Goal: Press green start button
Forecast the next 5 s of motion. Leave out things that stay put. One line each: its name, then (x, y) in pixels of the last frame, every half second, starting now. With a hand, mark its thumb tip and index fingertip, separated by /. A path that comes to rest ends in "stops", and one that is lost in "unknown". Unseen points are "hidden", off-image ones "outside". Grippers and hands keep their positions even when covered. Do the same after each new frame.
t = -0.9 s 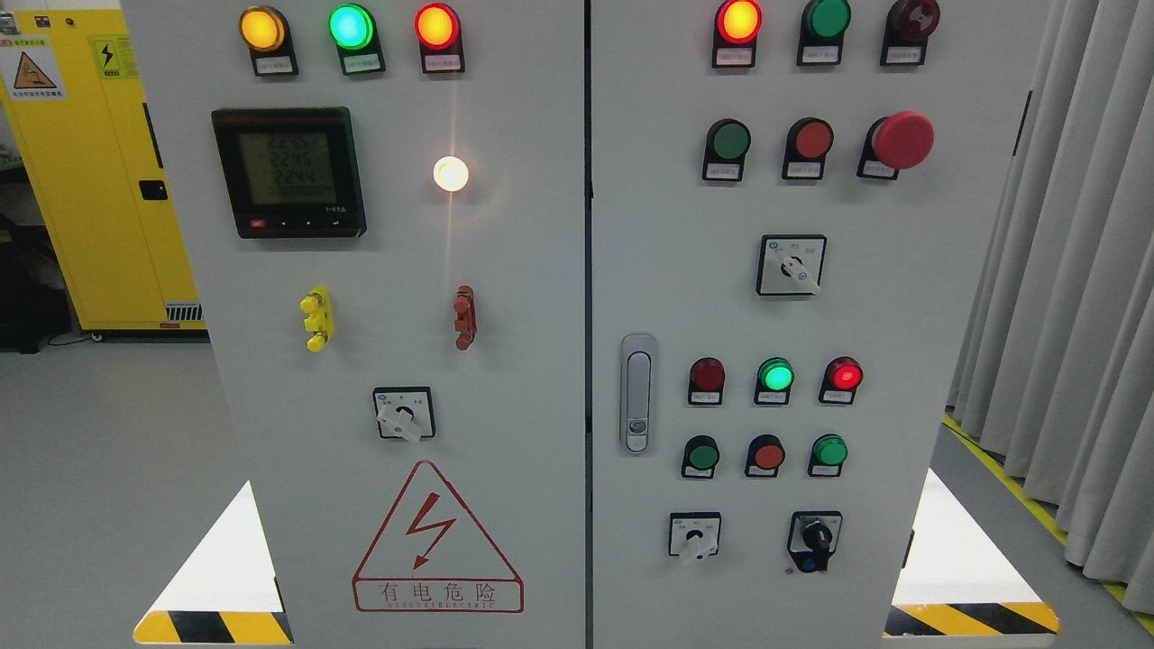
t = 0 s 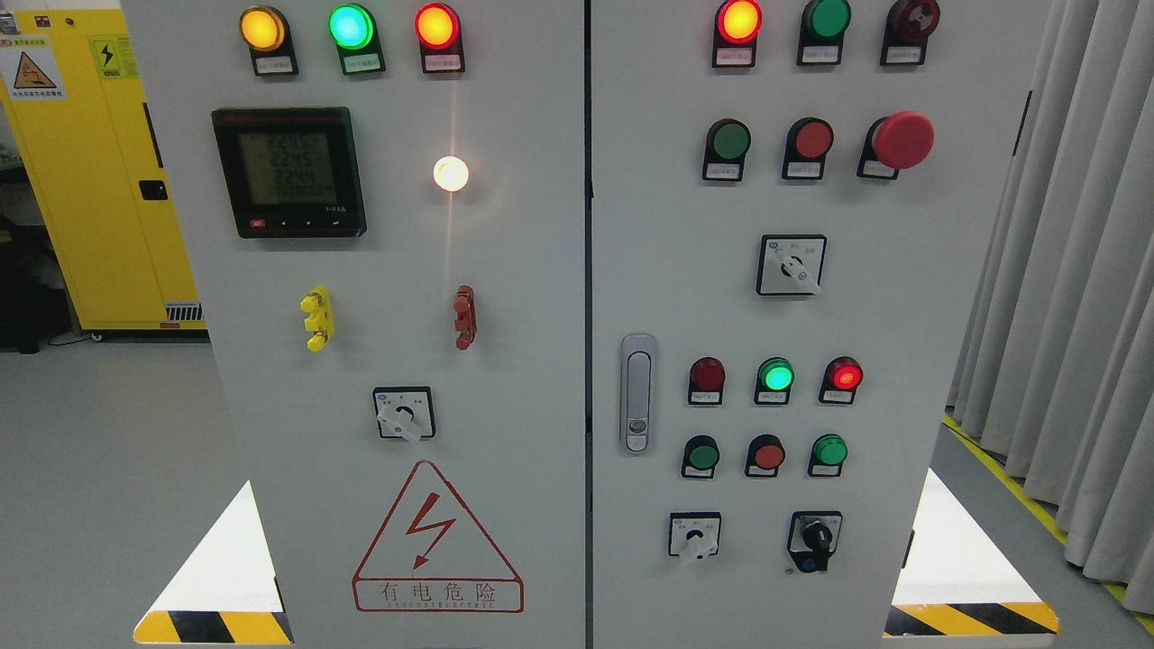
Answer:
robot hand: outside outside outside outside outside outside (680, 610)/(680, 487) (684, 592)/(683, 474) (694, 575)/(698, 465) (700, 562)/(705, 460) (700, 559)/(703, 458)

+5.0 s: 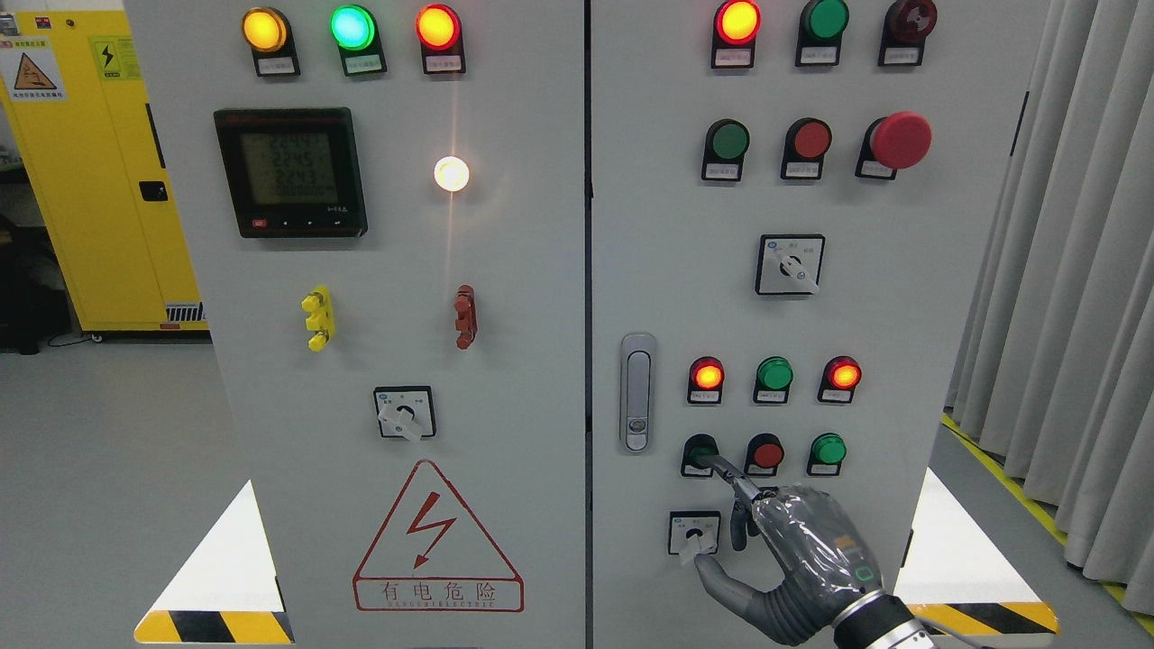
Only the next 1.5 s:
robot hand: (700, 559)/(703, 458) (701, 577)/(709, 466) (703, 630)/(708, 510) (718, 647)/(710, 530)

